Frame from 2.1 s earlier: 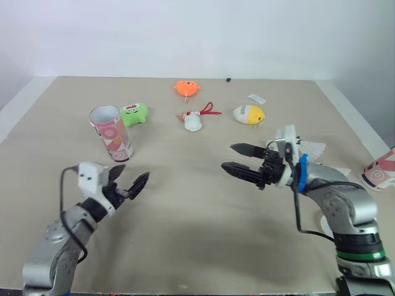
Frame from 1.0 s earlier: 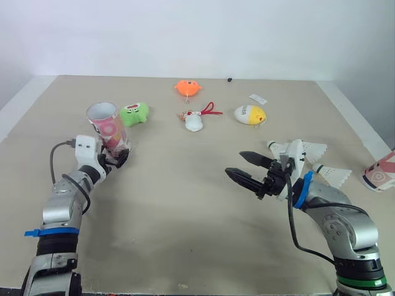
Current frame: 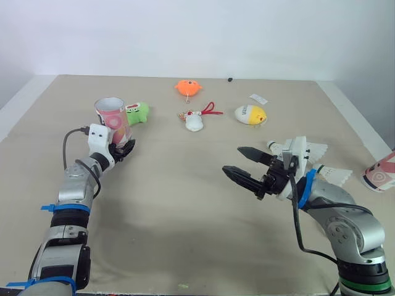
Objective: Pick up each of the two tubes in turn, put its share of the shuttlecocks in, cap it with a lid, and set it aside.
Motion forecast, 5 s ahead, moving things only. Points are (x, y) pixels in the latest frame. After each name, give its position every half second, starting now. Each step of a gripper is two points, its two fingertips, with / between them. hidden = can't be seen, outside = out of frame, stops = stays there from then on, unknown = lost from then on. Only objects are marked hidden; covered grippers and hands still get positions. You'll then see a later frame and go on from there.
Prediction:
pink patterned tube: (114, 123) (142, 154) (156, 179) (160, 194) (161, 195) (162, 196) (164, 195) (168, 193) (170, 192) (174, 188) (178, 184)
white shuttlecock with green band: (283, 153) (283, 153) (283, 153) (280, 153) (273, 151) (253, 148) (209, 175) (196, 173) hidden hidden hidden
left gripper: (112, 137)/(135, 139) (137, 159)/(144, 179) (146, 181)/(147, 206) (147, 195)/(148, 220) (149, 197)/(150, 221) (149, 197)/(151, 223) (151, 198)/(152, 223) (155, 198)/(156, 223) (157, 197)/(159, 222) (162, 193)/(164, 217) (167, 188)/(168, 212)
right gripper: (237, 149)/(222, 168) (259, 169)/(243, 188) (274, 168)/(255, 183) (278, 159)/(259, 168) (271, 155)/(260, 159) (249, 155)/(245, 158) (211, 184)/(208, 189) (199, 179)/(196, 186) (201, 158)/(212, 191) (263, 167)/(263, 189) (326, 175)/(314, 187)

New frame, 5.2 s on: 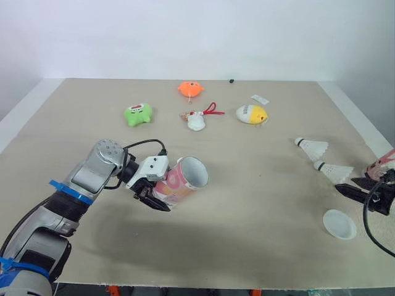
white shuttlecock with green band: (333, 174) (336, 170) (298, 167) (220, 163) hidden hidden hidden hidden hidden hidden hidden
white shuttlecock with green band: (311, 149) (311, 149) (311, 149) hidden hidden (311, 149) (310, 148) (302, 142) (244, 152) (208, 165) (186, 175)
right gripper: (351, 179)/(335, 186) (340, 176)/(331, 179) (296, 173)/(292, 176) (217, 172)/(216, 180) (216, 168)/(221, 189) (290, 158)/(284, 169) (314, 156)/(302, 162) (300, 145)/(293, 148) (251, 157)/(247, 162) (214, 160)/(216, 181) (188, 161)/(196, 194)

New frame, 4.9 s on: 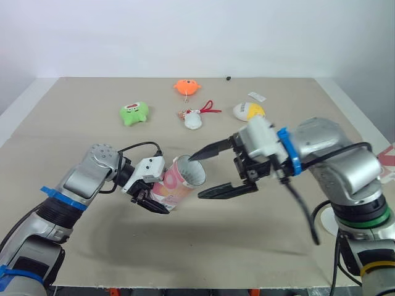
pink patterned tube: (178, 182) (179, 182) (179, 182) (179, 183) (184, 182) (195, 181) (199, 184) (220, 187) (220, 186) (216, 184) (207, 182)
white shuttlecock with green band: (186, 175) (186, 175) (186, 175) hidden (190, 175) (197, 172) (200, 176) (221, 179) (222, 178) (217, 176) (209, 173)
round white plastic lid: (339, 225) (339, 225) (339, 225) hidden hidden (339, 225) (339, 225) (340, 225) (343, 225) (333, 218) (291, 185)
left gripper: (168, 188)/(170, 213) (169, 188)/(171, 212) (170, 187)/(171, 212) (170, 188)/(172, 212) (177, 188)/(179, 212) (198, 188)/(200, 213) (207, 188)/(210, 212) (225, 190)/(228, 214) (224, 189)/(227, 213) (220, 188)/(222, 212) (212, 186)/(215, 210)
right gripper: (188, 160)/(197, 196) (188, 167)/(192, 185) (185, 175)/(186, 180) (177, 183)/(180, 187) (200, 166)/(202, 169) (263, 153)/(262, 157) (306, 190)/(305, 197) (357, 196)/(352, 215) (346, 206)/(342, 221) (329, 203)/(327, 208) (286, 166)/(284, 172)

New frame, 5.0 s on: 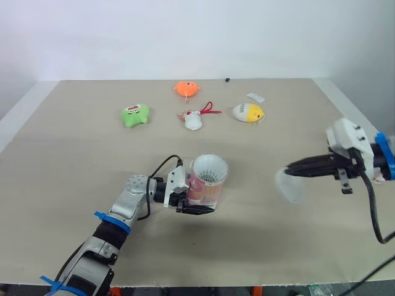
round white plastic lid: (291, 185) (231, 172) (216, 169) (212, 168) (210, 168) (209, 167) stops
right gripper: (286, 166)/(284, 172) (220, 156)/(220, 161) (202, 155)/(204, 159) (197, 156)/(200, 161) (193, 151)/(197, 160) (190, 138)/(197, 158) (193, 146)/(200, 163) (198, 158)/(203, 169) (204, 170)/(207, 176) (202, 171)/(204, 175) (198, 169)/(200, 172)

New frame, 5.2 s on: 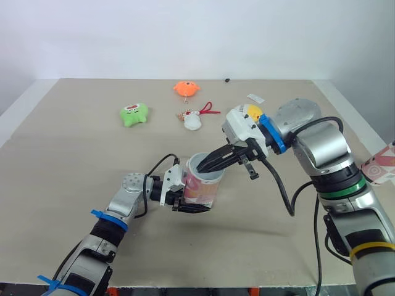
pink patterned tube: (203, 181) (204, 181) (204, 179) (202, 176) (200, 178) (192, 183) (191, 184) (178, 190) (257, 153) (322, 138) (348, 152)
round white plastic lid: (206, 166) (207, 166) (206, 163) (202, 158) (201, 163) (192, 167) (192, 168) (177, 176) (266, 135) (339, 118) (368, 132)
left gripper: (208, 185)/(210, 209) (209, 185)/(211, 209) (210, 183)/(213, 206) (210, 179)/(214, 203) (202, 176)/(206, 207) (163, 183)/(164, 211) (151, 181)/(156, 212) (145, 184)/(151, 216) (175, 169)/(181, 198) (202, 147)/(211, 173) (215, 127)/(228, 151)
right gripper: (196, 168)/(198, 171) (199, 164)/(201, 168) (219, 164)/(220, 168) (243, 171)/(242, 175) (249, 168)/(244, 195) (230, 181)/(225, 208) (196, 183)/(193, 210) (183, 187)/(178, 215) (256, 158)/(244, 174) (318, 145)/(300, 152) (341, 156)/(320, 162)

